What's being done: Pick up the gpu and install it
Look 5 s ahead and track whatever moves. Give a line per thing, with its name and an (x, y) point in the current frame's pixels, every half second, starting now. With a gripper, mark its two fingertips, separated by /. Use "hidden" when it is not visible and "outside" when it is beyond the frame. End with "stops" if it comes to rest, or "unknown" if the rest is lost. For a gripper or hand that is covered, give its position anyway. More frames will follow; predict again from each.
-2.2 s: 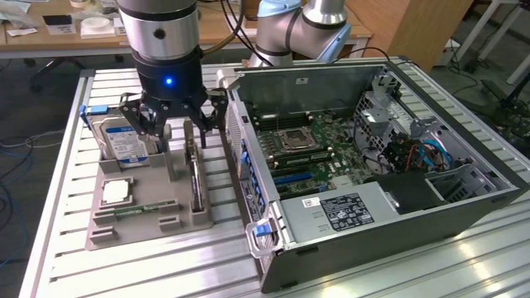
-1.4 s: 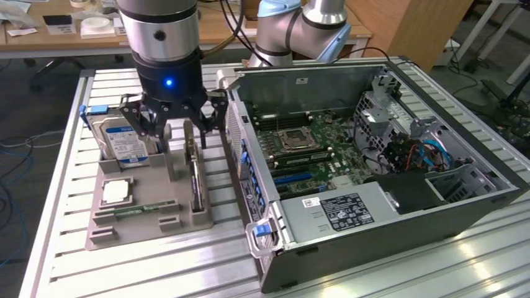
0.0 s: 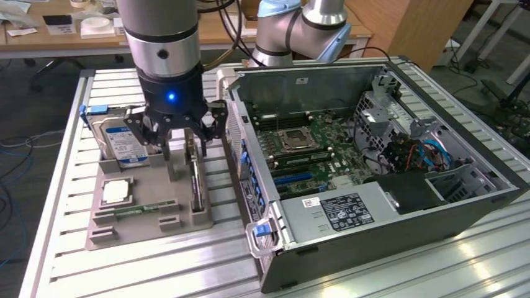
gripper: (202, 155)/(169, 158) (202, 157)/(169, 160) (202, 157)/(169, 160) (203, 158)/(169, 161) (203, 160)/(170, 163) (203, 162)/(170, 165) (203, 162)/(170, 165) (203, 163)/(171, 166) stops

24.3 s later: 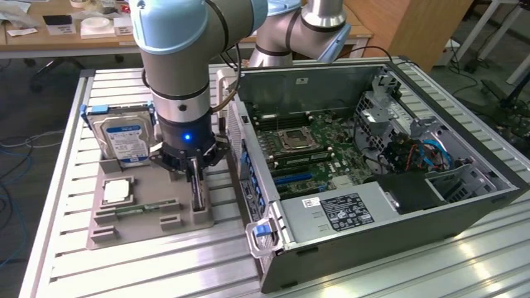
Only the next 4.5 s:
graphics card: (196, 172) (196, 171) (195, 169) (195, 168) (195, 167) (195, 166) (195, 166) (194, 162) (193, 157) (191, 152)
gripper: (199, 178)/(190, 179) (199, 177)/(190, 178) (199, 174)/(189, 176) (198, 172)/(189, 173) (198, 170)/(189, 172) (198, 170)/(189, 172) (198, 169)/(189, 170) (198, 166)/(188, 167) (197, 161)/(188, 162) (197, 155)/(187, 156)

